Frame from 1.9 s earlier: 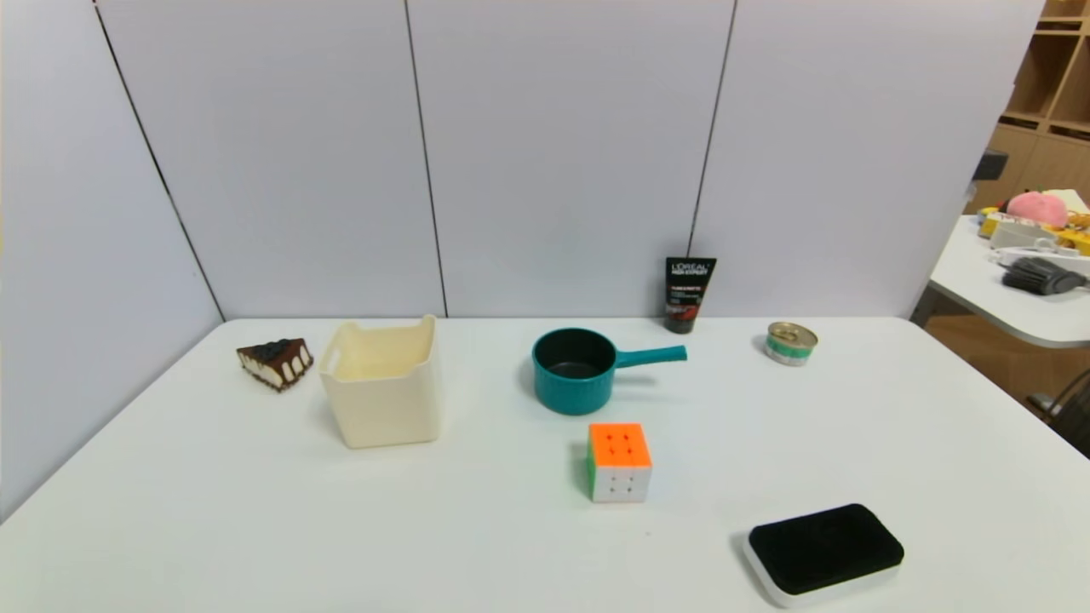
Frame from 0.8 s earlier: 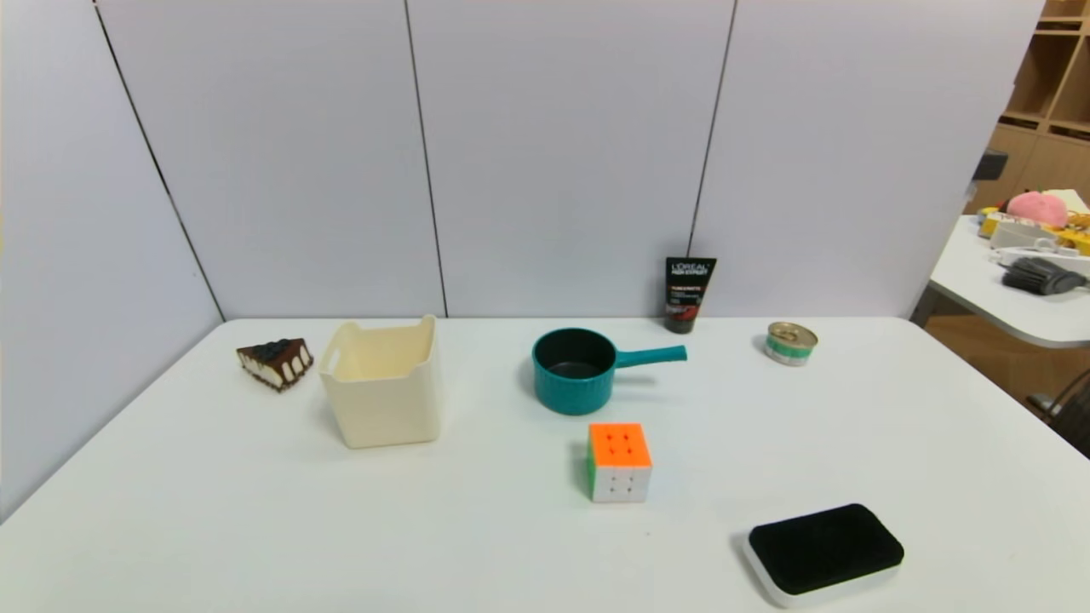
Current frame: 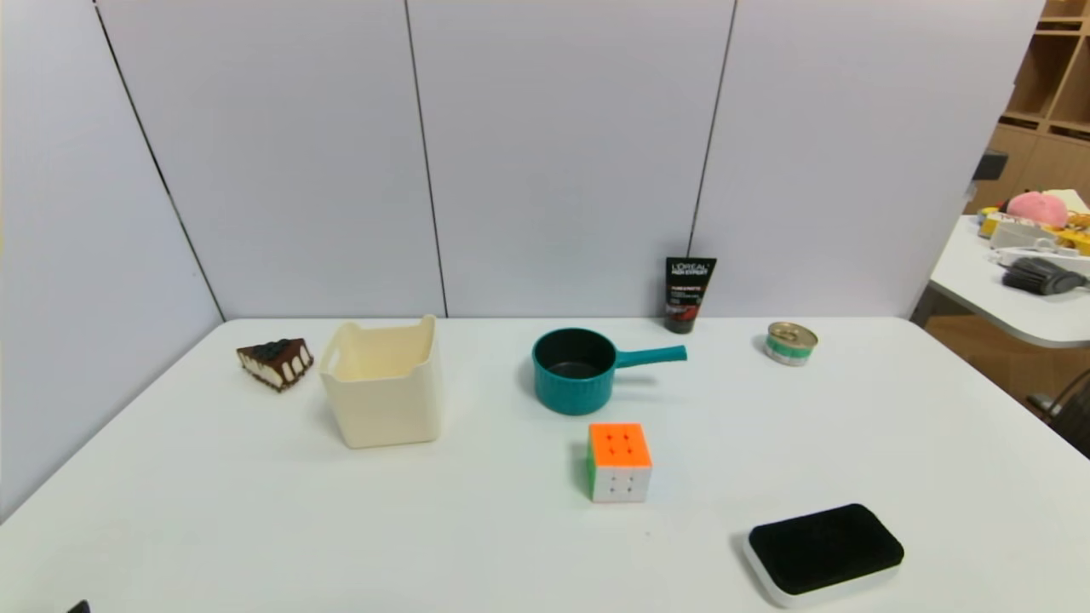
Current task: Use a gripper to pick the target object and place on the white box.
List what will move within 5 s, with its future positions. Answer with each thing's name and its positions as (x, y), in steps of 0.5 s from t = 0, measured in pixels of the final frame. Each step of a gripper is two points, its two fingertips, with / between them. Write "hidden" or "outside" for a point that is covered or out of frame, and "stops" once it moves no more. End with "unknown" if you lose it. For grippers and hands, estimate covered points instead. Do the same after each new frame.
robot's left gripper: outside/(70, 606) (11, 416)/(136, 435) (131, 336)/(237, 349) (194, 304)/(278, 316) (207, 321)/(287, 314) (196, 332)/(277, 316) (223, 342)/(299, 322) (226, 353)/(302, 334) (234, 360)/(308, 341) (235, 361)/(309, 342) (246, 358)/(301, 344)

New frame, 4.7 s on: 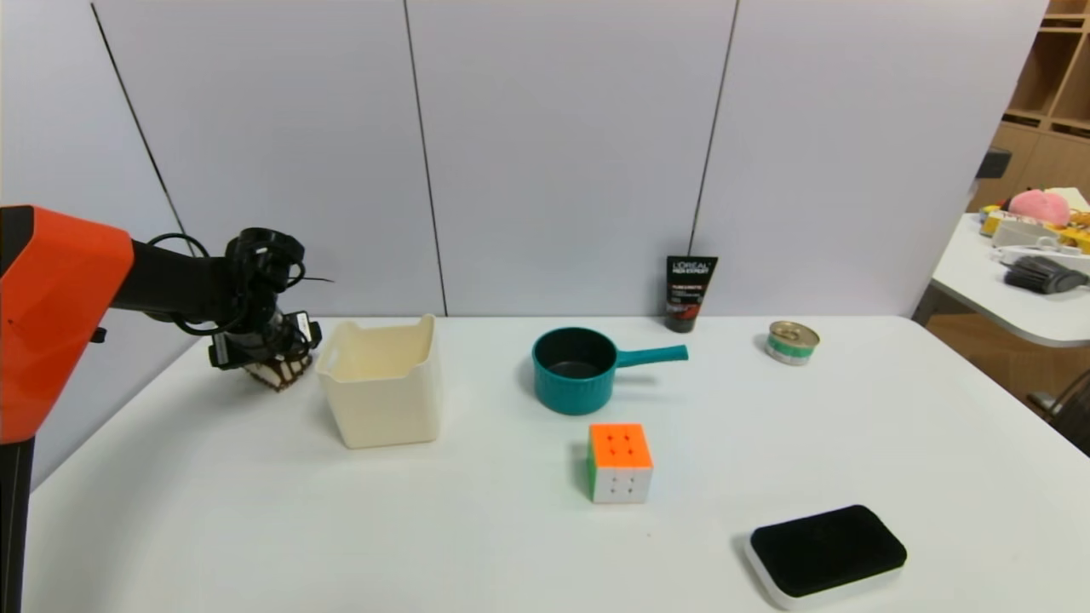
chocolate-topped cake slice: (276, 363) (266, 351) (256, 340) (227, 299) (261, 296) (328, 315) (353, 324) (383, 330) (387, 338) stops
robot's left gripper: (236, 361)/(310, 342) (252, 357)/(295, 346) (246, 342)/(281, 333) (202, 279)/(245, 273) (257, 268)/(301, 268) (326, 283)/(367, 284) (326, 296)/(367, 289) (361, 307)/(399, 299) (366, 317)/(404, 310) stops

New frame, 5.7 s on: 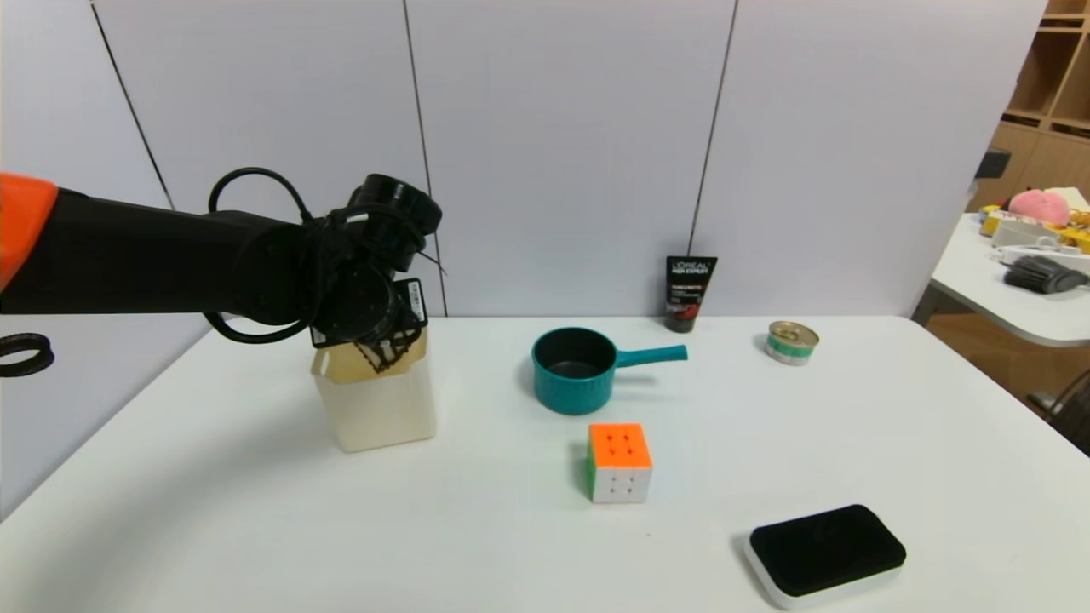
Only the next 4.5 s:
chocolate-topped cake slice: (385, 344) (388, 382) stops
robot's left gripper: (346, 320)/(411, 307) (336, 316)/(414, 301) (275, 270)/(374, 259) (65, 266)/(210, 268) outside/(86, 403) outside/(83, 601) outside outside outside outside

